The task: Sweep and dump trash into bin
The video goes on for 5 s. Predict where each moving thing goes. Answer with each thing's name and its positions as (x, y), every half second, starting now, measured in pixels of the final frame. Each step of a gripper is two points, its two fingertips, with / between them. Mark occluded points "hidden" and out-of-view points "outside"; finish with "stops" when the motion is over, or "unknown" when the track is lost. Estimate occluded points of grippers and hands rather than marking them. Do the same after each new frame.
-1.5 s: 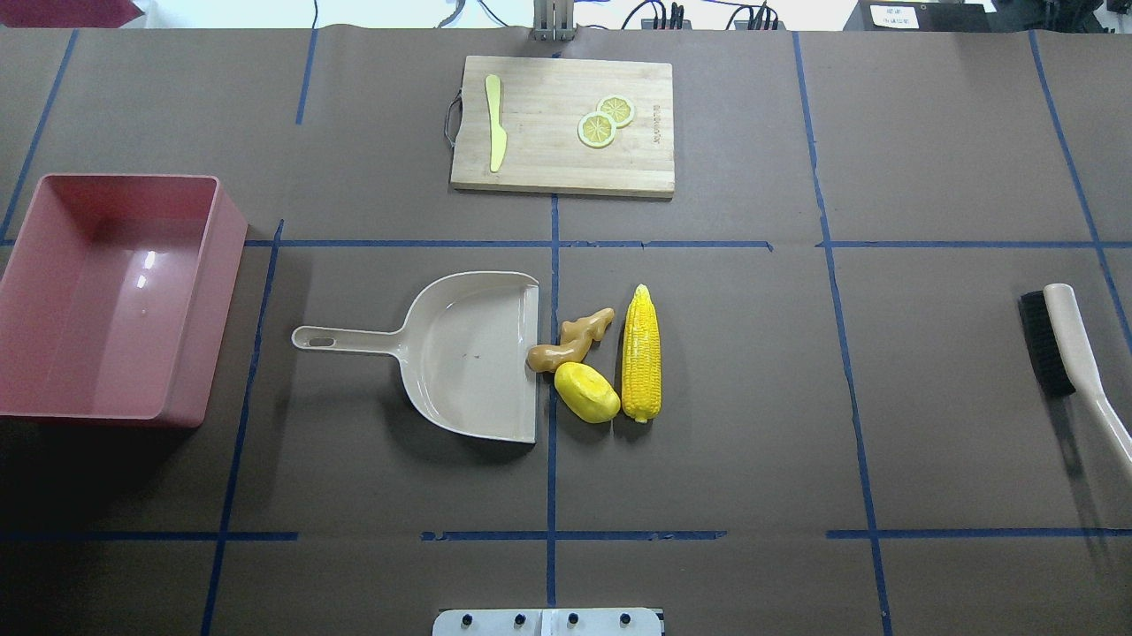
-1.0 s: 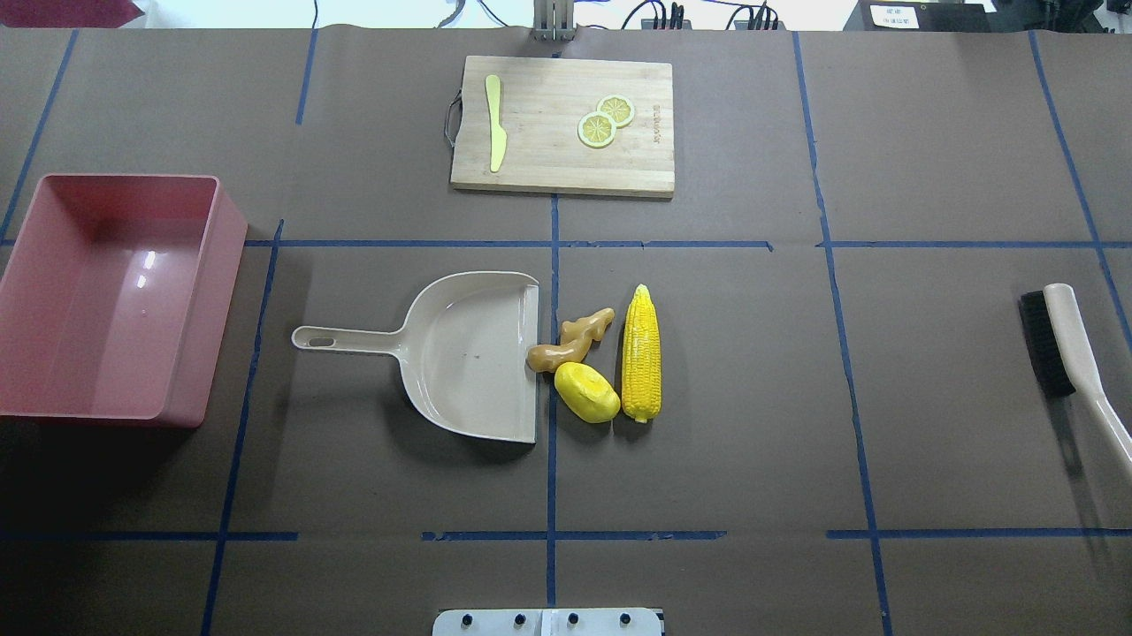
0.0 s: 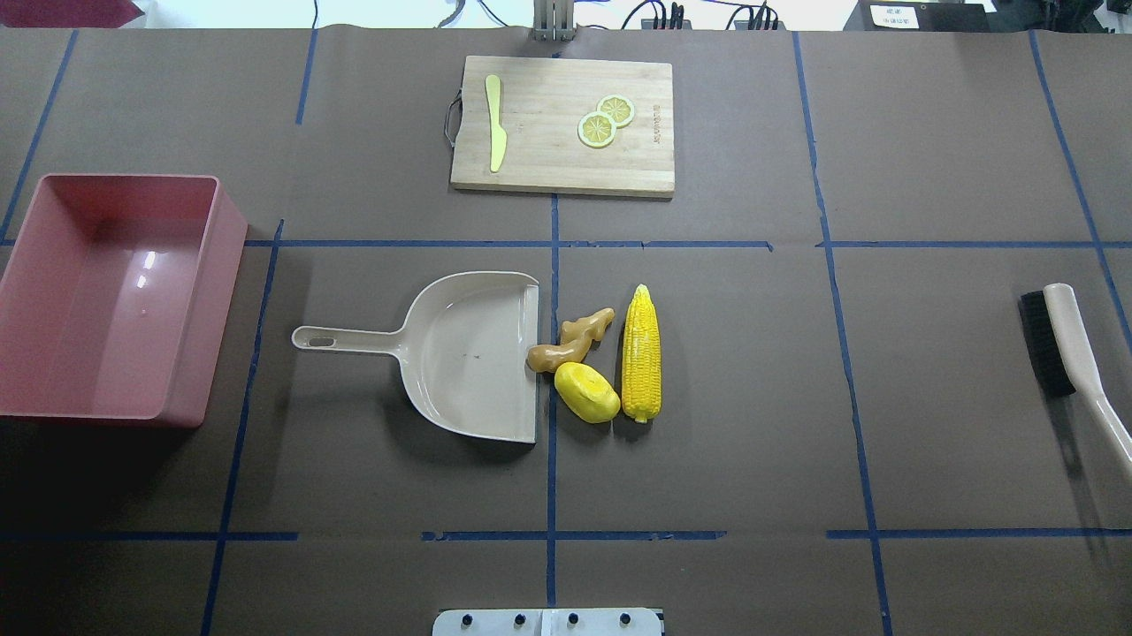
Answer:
robot's left gripper: outside outside outside outside/(5, 236) (79, 185)/(122, 236) (135, 175)/(167, 234) (163, 176)/(180, 243) stops
robot's right gripper: outside outside outside outside outside (1119, 327)/outside (1101, 372)/outside (1071, 395)/outside (1053, 411)/(1118, 421) (1072, 428)/outside (1070, 430)/(1124, 438)

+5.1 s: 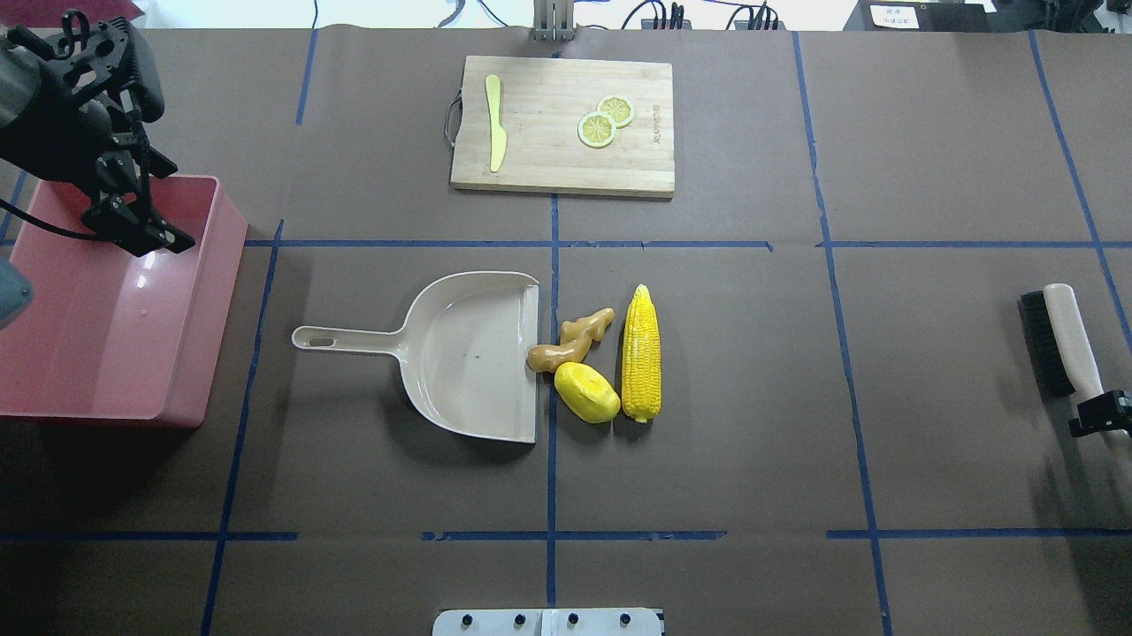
beige dustpan: (453, 355) (453, 355) (453, 355) (453, 355) (453, 355) (453, 355) (453, 355) (453, 355) (453, 355) (450, 344) (447, 332)
white brush with black bristles: (1074, 364) (1076, 362) (1079, 360) (1076, 355) (1054, 342) (1018, 320) (996, 303) (989, 300) (979, 299) stops
robot's left gripper: (171, 178)/(187, 246) (171, 179)/(187, 246) (175, 180)/(191, 247) (224, 212)/(231, 281) (291, 260)/(287, 332) (351, 274)/(346, 342) (358, 285)/(355, 350) (362, 310)/(357, 374) (356, 317)/(351, 379) (341, 318)/(337, 358) (331, 313)/(329, 336)
robot's right gripper: (1067, 430)/(1121, 437) (1070, 433)/(1104, 438) (1075, 433)/(1094, 435) (1065, 422)/(1084, 424) (1045, 413)/(1064, 415) (1013, 393)/(1033, 394) (983, 372)/(1003, 373) (977, 371)/(997, 372) (964, 370)/(985, 372) stops

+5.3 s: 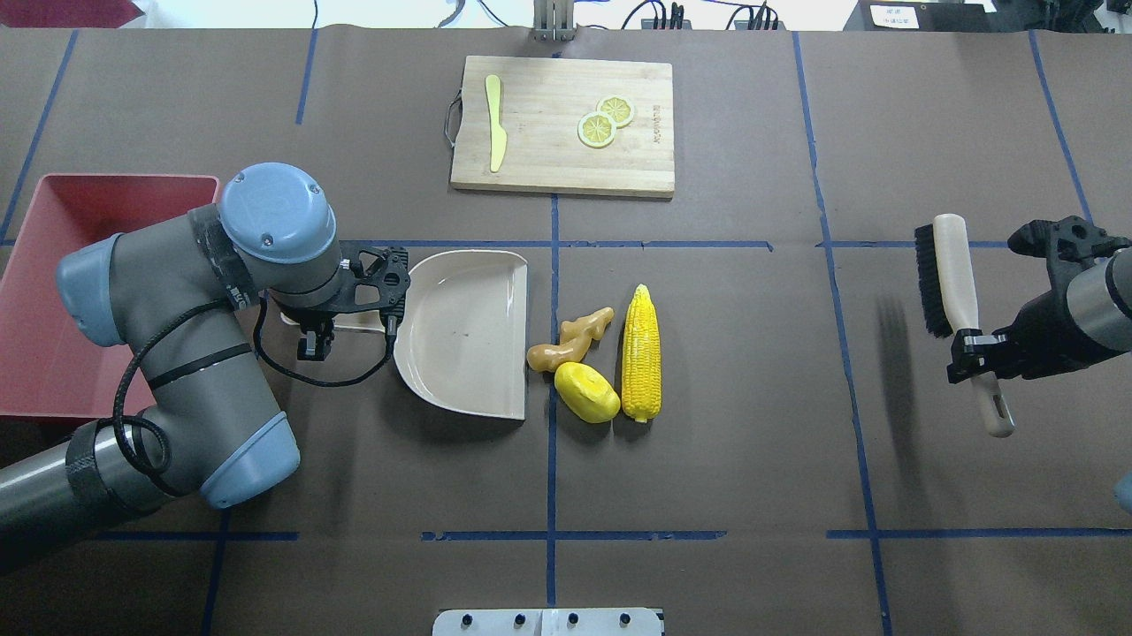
beige dustpan: (444, 332) (449, 353) (455, 371) (460, 376) (462, 369) (462, 362) stops
white brush with black bristles: (959, 306) (894, 321) (850, 326) (784, 348) (753, 369) (740, 390) (714, 409) (681, 414) (635, 417) (593, 418) (573, 417)
yellow corn cob: (640, 357) (640, 357) (640, 357) (640, 357) (640, 357) (640, 357) (640, 357) (637, 355) (596, 357) (555, 358) (532, 357)
yellow lemon-shaped toy: (587, 392) (587, 392) (587, 392) (587, 392) (587, 392) (587, 392) (587, 392) (587, 392) (558, 402) (515, 403) (497, 401)
brown ginger root: (571, 341) (571, 341) (571, 341) (573, 342) (573, 343) (573, 343) (573, 343) (573, 343) (556, 332) (512, 318) (489, 325)
robot's left gripper: (327, 313)/(325, 337) (332, 336)/(329, 360) (337, 355)/(333, 378) (338, 355)/(334, 379) (341, 345)/(338, 368) (340, 339)/(337, 363) stops
robot's right gripper: (942, 377)/(962, 379) (882, 393)/(901, 396) (818, 396)/(838, 399) (752, 419)/(773, 421) (741, 431)/(762, 433) (732, 459)/(753, 459) (710, 475)/(731, 474) (681, 478)/(702, 476) (632, 481)/(652, 479) (597, 483)/(617, 480) (568, 483)/(588, 479)

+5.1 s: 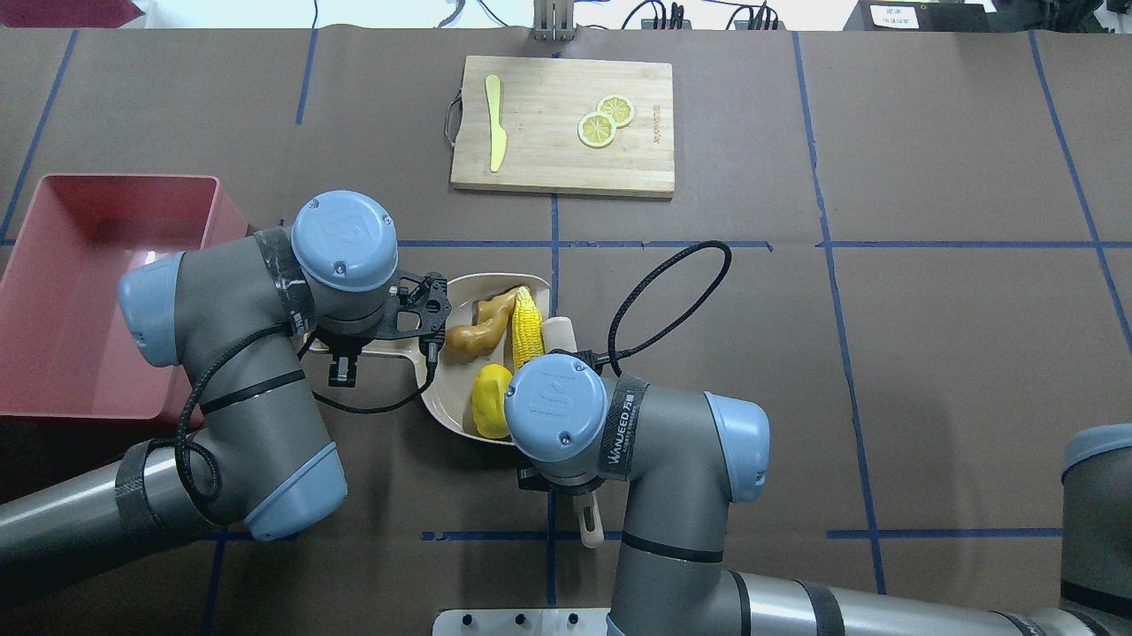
beige dustpan: (467, 357) (467, 357) (467, 357) (467, 357) (470, 359) (479, 359) (479, 359) (478, 353) (484, 346) (486, 318) (430, 250)
white brush with black bristles: (570, 417) (553, 417) (530, 415) (542, 407) (564, 403) (559, 401) (559, 393) (602, 328) (659, 282) (709, 263) (776, 251)
yellow corn cob: (527, 357) (513, 358) (495, 357) (499, 360) (524, 365) (516, 360) (516, 360) (519, 356) (526, 349) (528, 320) (473, 248)
yellow lemon-shaped toy: (493, 401) (476, 393) (450, 378) (456, 378) (484, 378) (476, 392) (476, 392) (476, 386) (483, 380) (485, 352) (428, 287)
brown ginger root: (485, 327) (476, 327) (471, 327) (472, 325) (473, 331) (483, 334) (483, 334) (481, 328) (488, 323) (486, 297) (425, 232)
robot's left gripper: (348, 338)/(346, 361) (348, 338)/(346, 361) (350, 338)/(347, 361) (349, 340)/(347, 364) (353, 342)/(351, 365) (368, 352)/(365, 375) (367, 351)/(364, 374) (366, 349)/(363, 371) (374, 350)/(372, 372) (372, 324)/(371, 346) (359, 287)/(360, 310)
robot's right gripper: (564, 482)/(584, 479) (544, 481)/(564, 477) (528, 479)/(548, 475) (552, 472)/(573, 468) (563, 471)/(583, 467) (556, 469)/(576, 465) (563, 449)/(584, 446) (595, 404)/(618, 402) (656, 358)/(679, 356) (717, 338)/(739, 334) (770, 335)/(793, 331)

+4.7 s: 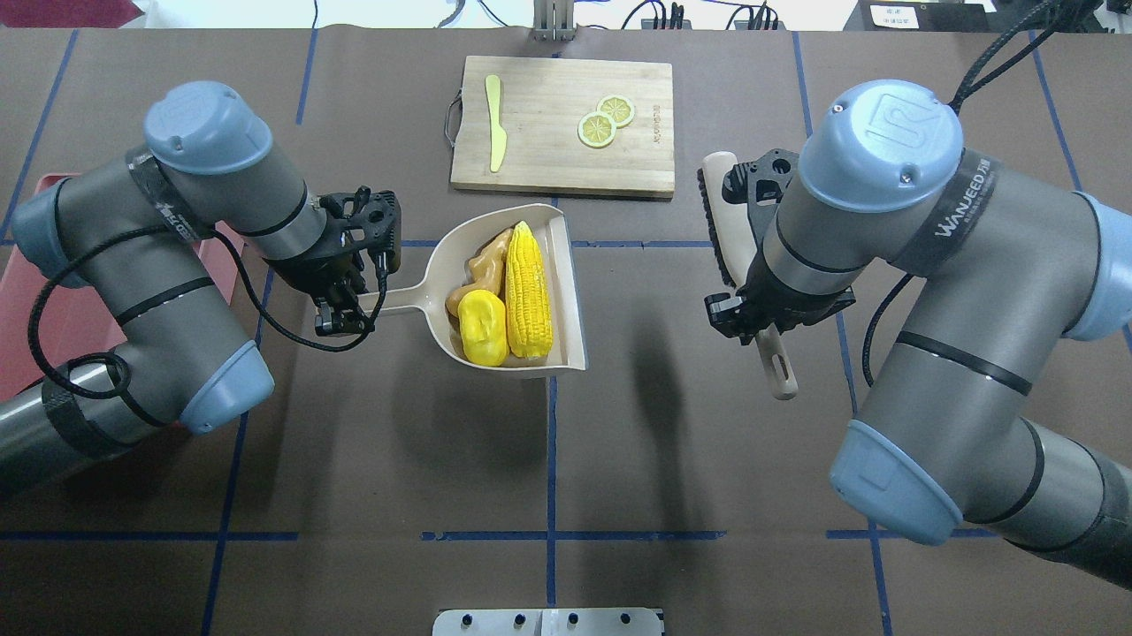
beige dustpan: (486, 291) (391, 221) (301, 155) (159, 135) (42, 142) (14, 150) (1, 158) (0, 184) (0, 211) hidden hidden
white brush with black bristles: (739, 256) (802, 247) (861, 238) (917, 267) (981, 302) (1005, 317) (1023, 329) (1027, 328) stops
yellow corn cob: (527, 293) (435, 216) (348, 143) (210, 121) (81, 129) hidden hidden hidden (0, 230) (50, 277) (120, 343)
yellow lemon-shaped toy: (483, 327) (389, 259) (301, 196) (164, 181) (35, 191) hidden hidden hidden hidden hidden (45, 324)
brown ginger root: (483, 272) (385, 204) (294, 140) (155, 120) (25, 128) hidden hidden hidden hidden hidden (6, 245)
robot's left gripper: (368, 309)/(367, 331) (330, 272)/(331, 296) (161, 225)/(165, 249) outside outside outside outside outside outside outside outside
robot's right gripper: (740, 338)/(763, 334) (791, 327)/(814, 324) (864, 325)/(887, 321) (932, 355)/(953, 352) (999, 388)/(1020, 384) (1017, 400)/(1038, 397) (1026, 403)/(1047, 400) stops

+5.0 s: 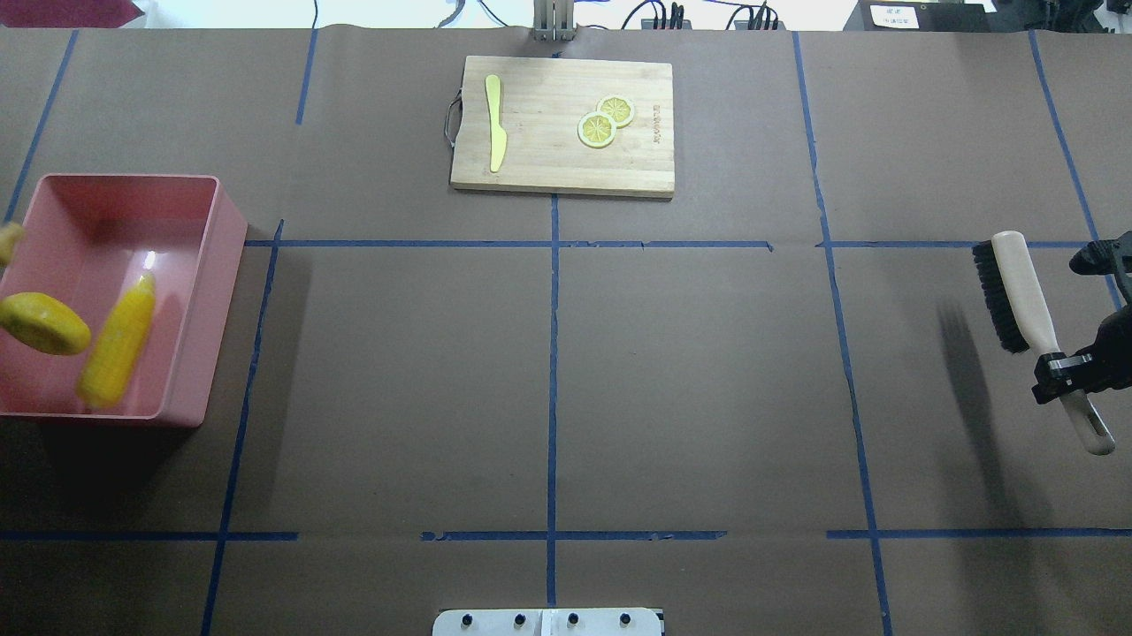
beige dustpan: hidden (0, 237) (6, 233) (15, 226) (23, 214) (34, 201) (107, 203) (202, 209) (292, 243) (381, 284) (409, 303)
white brush with black bristles: (1033, 322) (1032, 325) (1032, 334) (1033, 346) (1033, 350) (1024, 361) (1019, 365) stops
yellow corn cob: (119, 343) (158, 352) (173, 355) stops
yellow lemon-shaped toy: (44, 323) (62, 351) (69, 362) (69, 362) (69, 362) (69, 362) (69, 362) (69, 362) hidden hidden hidden
brown ginger root: (2, 244) (122, 274) (168, 286) stops
robot's left gripper: outside outside outside outside outside outside outside (30, 223)/(32, 255) (207, 242)/(204, 270) (258, 270)/(254, 296) (306, 300)/(304, 324)
robot's right gripper: (1032, 397)/(1053, 395) (1034, 399)/(1054, 397) (1029, 413)/(1048, 413) (1033, 420)/(1051, 420) (1032, 421)/(1051, 421) (1025, 421)/(1060, 421) (1013, 393)/(1078, 394) (1045, 305)/(1111, 312) (1079, 259)/outside (1130, 237)/outside outside

